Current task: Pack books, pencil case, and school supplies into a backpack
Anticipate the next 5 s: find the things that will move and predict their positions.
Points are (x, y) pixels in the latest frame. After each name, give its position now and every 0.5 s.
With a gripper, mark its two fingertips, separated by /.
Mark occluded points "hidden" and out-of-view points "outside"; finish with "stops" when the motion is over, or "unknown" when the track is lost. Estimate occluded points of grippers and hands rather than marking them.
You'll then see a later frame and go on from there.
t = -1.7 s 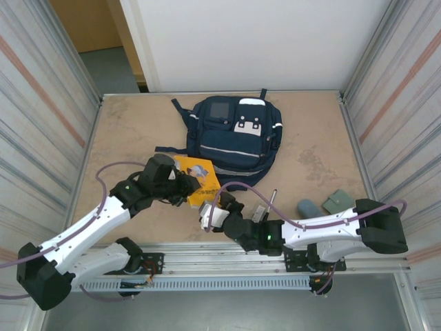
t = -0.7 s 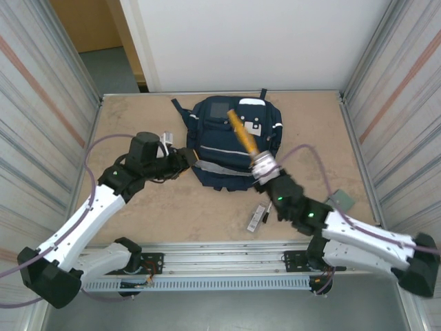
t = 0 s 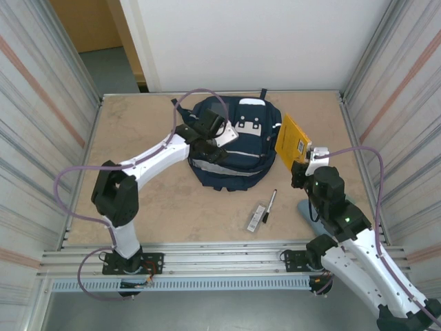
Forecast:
yellow book: (292, 143) (289, 145) (286, 148) (284, 150) (283, 150) (271, 154) (247, 189) (233, 173) (229, 154) (227, 142) hidden
navy blue backpack: (233, 141) (233, 146) (234, 151) (234, 154) (234, 154) (234, 153) (233, 146) (232, 148) (230, 153) (228, 159) (230, 161)
left gripper: (226, 156)/(217, 163) (228, 166)/(219, 172) (231, 177)/(221, 182) (232, 187)/(222, 190) (231, 195)/(223, 197) (231, 177)/(226, 179) (226, 151)/(223, 153) (225, 144)/(222, 147) (223, 143)/(219, 145) stops
right gripper: (295, 162)/(300, 161) (293, 164)/(298, 162) (291, 165)/(296, 164) (289, 166)/(294, 165) (289, 167)/(294, 165) (284, 175)/(289, 172) (271, 200)/(273, 194) (250, 184)/(253, 178) (235, 164)/(239, 160) (223, 149)/(228, 146) (216, 149)/(224, 144)

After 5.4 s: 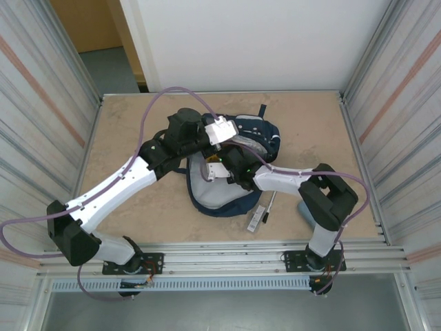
navy blue backpack: (230, 163) (229, 163) (227, 162) (226, 161) (226, 161) (227, 160) (227, 161) (214, 159) (197, 154) stops
left gripper: (220, 146)/(216, 149) (217, 150)/(214, 153) (215, 153)/(211, 156) (215, 164)/(211, 167) (214, 176)/(211, 179) (212, 182)/(209, 186) (212, 185)/(209, 189) (209, 186)/(206, 190) (206, 186)/(203, 190) (210, 181)/(206, 186) (191, 162)/(185, 178)
right gripper: (210, 159)/(224, 147) (227, 185)/(239, 160) (245, 211)/(255, 173) (243, 202)/(251, 171) (240, 186)/(249, 162) (240, 191)/(246, 160) (241, 188)/(245, 162) (235, 175)/(236, 155) (227, 169)/(227, 150) (245, 173)/(248, 165) (260, 182)/(259, 169)

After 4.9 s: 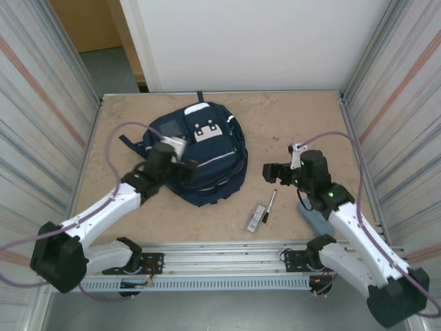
navy blue backpack: (197, 153) (197, 153) (197, 153) (195, 151) (196, 148) (198, 145) (199, 142) (193, 149) (187, 155) stops
left gripper: (198, 163)/(191, 179) (163, 158)/(160, 171) (162, 158)/(158, 171) (162, 170)/(158, 181) (164, 165)/(160, 176) (165, 160)/(162, 170) (167, 156)/(164, 164) (170, 170)/(171, 180) (174, 185)/(178, 195) (175, 190)/(178, 200) (173, 189)/(174, 199)
right gripper: (265, 179)/(265, 166) (238, 194)/(236, 180) (219, 197)/(216, 183) (226, 183)/(225, 170) (223, 188)/(220, 175) (219, 192)/(216, 179) (216, 197)/(212, 183) (220, 193)/(216, 180) (225, 189)/(221, 176) (211, 206)/(208, 193) (202, 208)/(199, 196)

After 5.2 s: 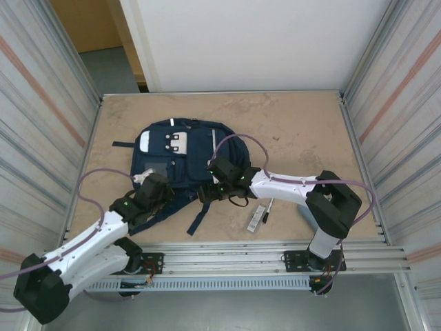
left gripper: (172, 190)/(172, 199) (171, 190)/(174, 198) (172, 189)/(175, 197) (171, 188)/(175, 197) (160, 185)/(159, 197) (161, 169)/(156, 183) (165, 150)/(156, 164) (178, 187)/(162, 209) (180, 193)/(160, 212) (173, 185)/(154, 198) (169, 183)/(151, 195)
right gripper: (203, 201)/(200, 189) (192, 217)/(189, 205) (173, 219)/(174, 206) (171, 213)/(173, 201) (210, 206)/(209, 195) (219, 206)/(215, 195) (218, 207)/(211, 197) (201, 212)/(193, 202) (205, 212)/(198, 202) (221, 205)/(215, 197) (225, 204)/(218, 196)

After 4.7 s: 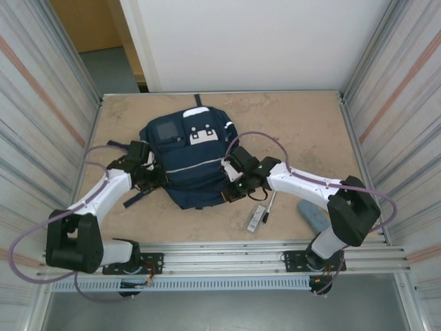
navy blue backpack: (193, 157) (195, 159) (196, 161) (198, 161) (201, 154) (204, 150) (206, 152) (207, 160) stops
left gripper: (168, 179)/(150, 192) (169, 185)/(151, 197) (170, 190)/(152, 202) (169, 192)/(152, 203) (162, 178)/(145, 188) (160, 170)/(144, 179) (166, 176)/(150, 183) (176, 182)/(160, 191) (192, 179)/(180, 190) (193, 173)/(174, 187) (186, 175)/(170, 188)
right gripper: (229, 201)/(223, 194) (222, 206)/(215, 198) (214, 210)/(207, 203) (212, 210)/(204, 203) (230, 196)/(224, 189) (244, 184)/(239, 176) (253, 178)/(249, 168) (260, 177)/(259, 164) (263, 170)/(261, 157) (264, 173)/(263, 160) (260, 173)/(259, 160)

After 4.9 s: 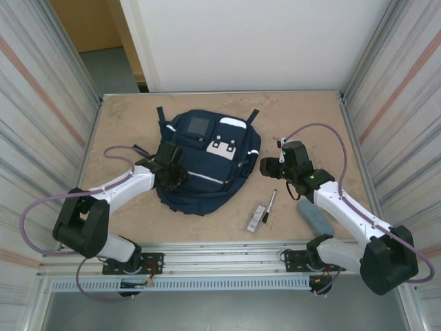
navy blue backpack: (206, 161) (205, 162) (203, 163) (202, 163) (201, 163) (199, 163) (198, 163) (200, 165) (204, 169) (207, 171) (208, 176)
left gripper: (187, 177)/(170, 189) (185, 169)/(167, 185) (183, 163)/(164, 181) (181, 160)/(160, 179) (178, 159)/(158, 177) (176, 158)/(155, 175) (174, 158)/(153, 173) (174, 162)/(155, 178) (174, 165)/(156, 183) (176, 165)/(159, 184) (176, 164)/(161, 183)
right gripper: (263, 174)/(261, 161) (251, 169)/(248, 157) (241, 167)/(237, 157) (236, 173)/(231, 165) (237, 178)/(231, 169) (237, 182)/(230, 173) (237, 185)/(230, 177) (239, 188)/(231, 180) (235, 198)/(228, 190) (226, 205)/(218, 200) (210, 214)/(203, 207)

